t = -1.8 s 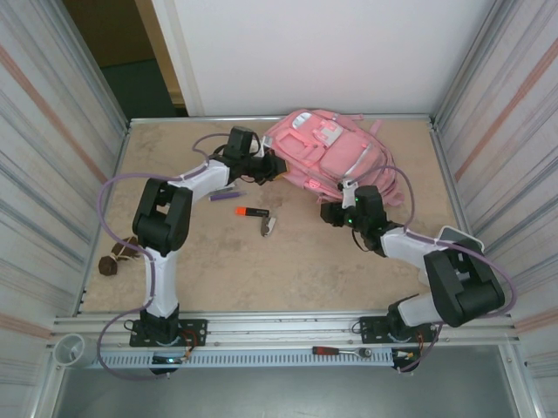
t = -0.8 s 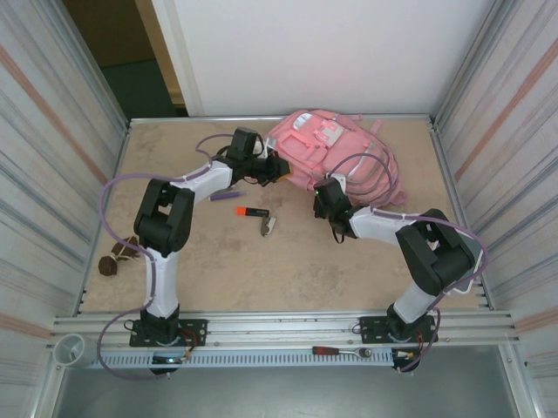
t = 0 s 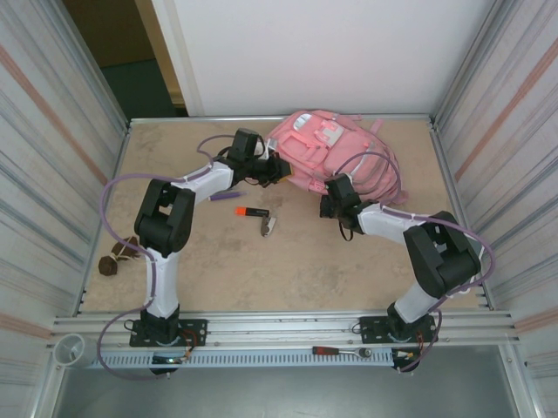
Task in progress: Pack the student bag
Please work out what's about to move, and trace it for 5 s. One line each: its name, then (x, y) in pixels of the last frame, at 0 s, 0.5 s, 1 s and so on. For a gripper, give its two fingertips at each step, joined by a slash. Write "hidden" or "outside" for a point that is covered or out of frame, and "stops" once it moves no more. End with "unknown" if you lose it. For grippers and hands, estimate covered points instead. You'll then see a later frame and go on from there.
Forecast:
pink backpack: (334, 158) (331, 158) (325, 159) (320, 156) (316, 156) (315, 155) (314, 156) (309, 157) (305, 157) stops
robot's left gripper: (293, 174)/(294, 174) (288, 175)/(289, 174) (274, 173)/(282, 169) (293, 164)/(303, 178) (323, 185)/(325, 198) (325, 178)/(326, 184) (319, 182)/(319, 182) (296, 172)/(299, 180) (311, 173)/(314, 192) (312, 183)/(312, 184) (290, 172)/(293, 182)
robot's right gripper: (331, 202)/(331, 202) (349, 207)/(350, 207) (351, 208)/(351, 208) (341, 195)/(341, 196) (341, 195)/(342, 195) (341, 192)/(341, 192) (351, 193)/(351, 193) (343, 191)/(343, 191) (332, 190)/(332, 190) stops

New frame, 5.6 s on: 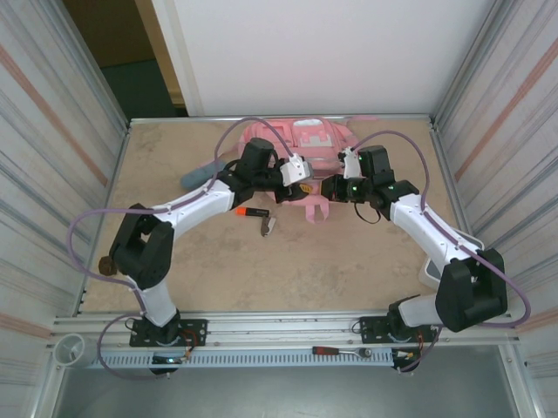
robot's left gripper: (308, 177)/(311, 190) (303, 183)/(303, 184) (288, 176)/(292, 186) (318, 175)/(320, 191) (315, 184)/(316, 188) (309, 188)/(309, 189) (299, 184)/(300, 189) (316, 178)/(319, 195) (320, 198)/(320, 199) stops
robot's right gripper: (320, 187)/(321, 187) (330, 185)/(330, 185) (334, 184)/(334, 184) (325, 186)/(325, 186) (324, 186)/(325, 186) (342, 183)/(342, 183) (340, 181)/(340, 181) (337, 185)/(337, 185) (341, 185)/(341, 185) (355, 175)/(361, 178) (348, 159)/(353, 166)

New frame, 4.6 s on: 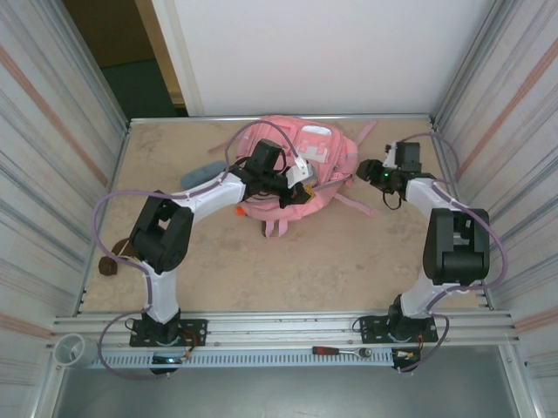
pink backpack: (296, 165) (299, 165) (318, 161) (323, 160) (320, 163) (318, 165) stops
robot's left gripper: (314, 195)/(314, 196) (316, 196)/(316, 198) (311, 180)/(312, 183) (261, 167)/(277, 180) (300, 181)/(319, 192) (313, 199)/(324, 203) (312, 200)/(325, 203) (310, 198)/(320, 201) (311, 197)/(314, 199) stops
robot's right gripper: (359, 171)/(371, 177) (350, 163)/(351, 163) (376, 190)/(376, 191) (339, 196)/(352, 199) (344, 199)/(350, 203) (340, 209)/(341, 210) stops

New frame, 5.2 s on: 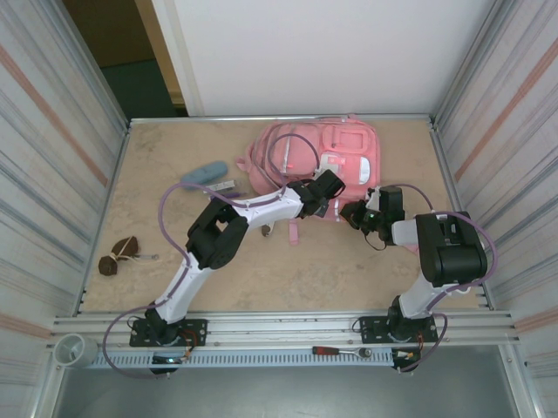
pink backpack: (316, 166) (316, 166) (315, 166) (314, 167) (314, 167) (314, 167) (314, 167) (314, 168) (314, 168) (331, 170) (336, 171)
robot's left gripper: (308, 197)/(314, 199) (310, 198)/(312, 200) (309, 198)/(312, 199) (306, 198)/(308, 199) (305, 197)/(307, 198) (305, 196)/(307, 197) (304, 195)/(307, 196) (304, 195)/(306, 196) (302, 192)/(304, 192) (286, 178)/(287, 179) (287, 180)/(288, 181)
robot's right gripper: (340, 211)/(340, 212) (340, 211)/(341, 212) (341, 212)/(342, 213) (338, 204)/(344, 208) (329, 194)/(342, 192) (323, 191)/(335, 185) (325, 197)/(335, 191) (322, 197)/(331, 191) (329, 193)/(329, 193) (349, 193)/(349, 193) (348, 195)/(349, 194)

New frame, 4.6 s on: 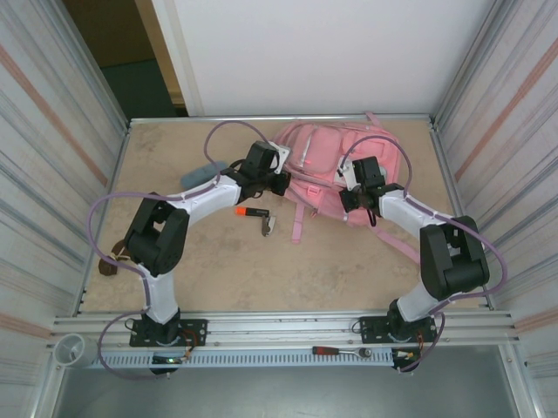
robot's left gripper: (286, 178)/(287, 179) (288, 181)/(289, 181) (290, 185)/(291, 185) (289, 189)/(291, 189) (288, 191)/(291, 192) (287, 192)/(288, 192) (288, 189)/(289, 189) (292, 193)/(292, 193) (289, 191)/(289, 191) (281, 184)/(281, 184) (294, 191)/(294, 191)
robot's right gripper: (349, 193)/(349, 193) (347, 195)/(348, 195) (346, 197)/(346, 197) (346, 198)/(346, 198) (346, 198)/(346, 198) (347, 198)/(347, 198) (338, 195)/(349, 189) (306, 191)/(317, 182) (312, 189)/(312, 188) (320, 189)/(320, 189) (316, 196)/(324, 188)

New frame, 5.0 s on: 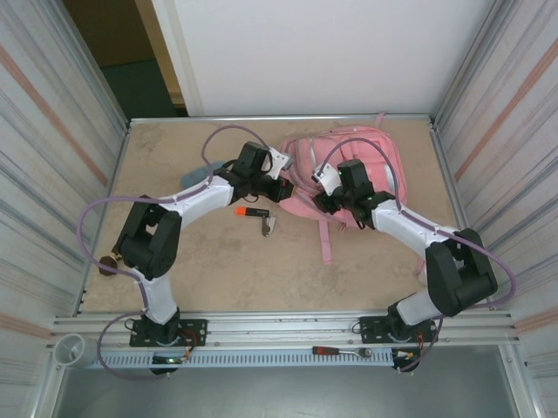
pink backpack: (343, 176) (342, 176) (343, 177) (344, 178) (347, 178) (347, 178) (350, 177) (356, 175) stops
robot's left gripper: (294, 191)/(294, 191) (294, 192)/(295, 192) (283, 181)/(283, 181) (285, 184)/(286, 184) (291, 193)/(291, 193) (289, 198)/(292, 200) (291, 198)/(291, 198) (296, 201)/(296, 202) (294, 199)/(303, 204) (307, 187)/(317, 195) (302, 198)/(309, 204)
robot's right gripper: (315, 196)/(324, 188) (309, 192)/(310, 191) (316, 195)/(316, 195) (318, 195)/(318, 195) (320, 200)/(320, 200) (319, 200)/(319, 200) (323, 199)/(323, 199) (339, 204)/(348, 201) stops

